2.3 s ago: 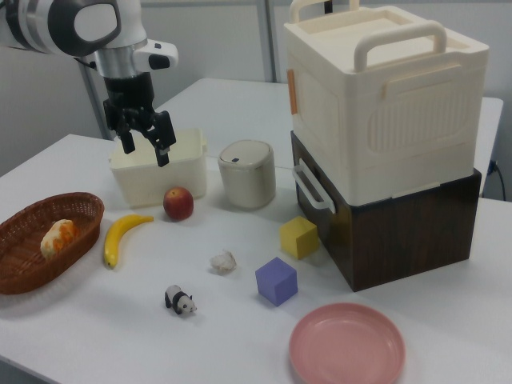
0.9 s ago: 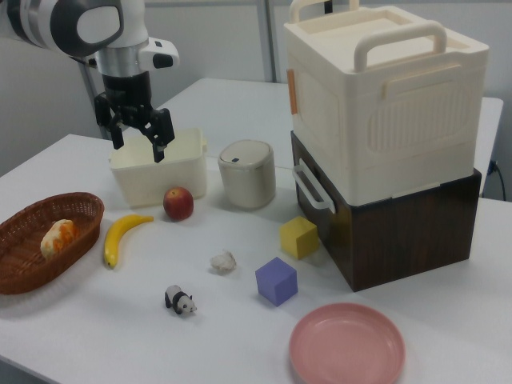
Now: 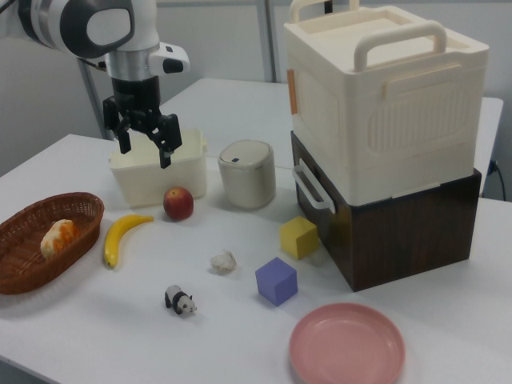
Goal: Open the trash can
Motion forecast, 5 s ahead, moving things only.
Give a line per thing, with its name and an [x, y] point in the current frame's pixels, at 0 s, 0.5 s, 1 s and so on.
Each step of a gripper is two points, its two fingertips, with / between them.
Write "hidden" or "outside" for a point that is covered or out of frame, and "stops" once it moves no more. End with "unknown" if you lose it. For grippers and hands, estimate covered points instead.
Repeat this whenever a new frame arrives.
gripper: [165, 166]/[128, 153] [170, 165]/[134, 151] [180, 151]/[172, 149] [189, 150]/[189, 150] [213, 140]/[213, 140] [236, 142]/[236, 141] [238, 149]/[238, 149] [238, 152]/[237, 152] [236, 154]/[236, 154] stops

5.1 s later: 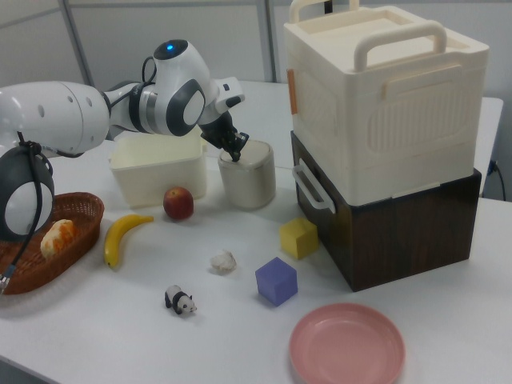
gripper: [238, 158]/[237, 158] [239, 159]/[238, 159] [238, 159]/[238, 159] [238, 159]/[238, 159] [239, 159]/[239, 159] [241, 157]/[240, 157] [241, 157]/[241, 157] [240, 157]/[240, 157] [239, 158]/[239, 158] [238, 155]/[237, 155] [235, 144]/[235, 144]

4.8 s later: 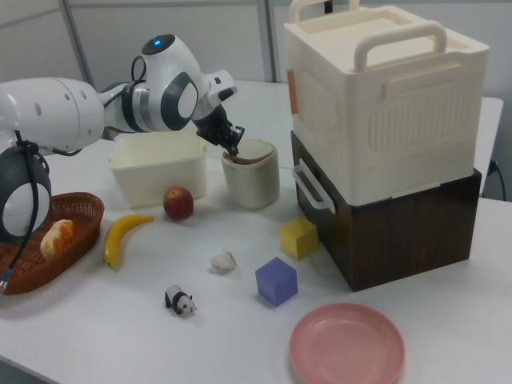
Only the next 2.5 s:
gripper: [235, 154]/[235, 154] [226, 139]/[224, 138] [197, 155]/[172, 153] [189, 157]/[158, 151] [193, 156]/[163, 148] [195, 155]/[166, 146]

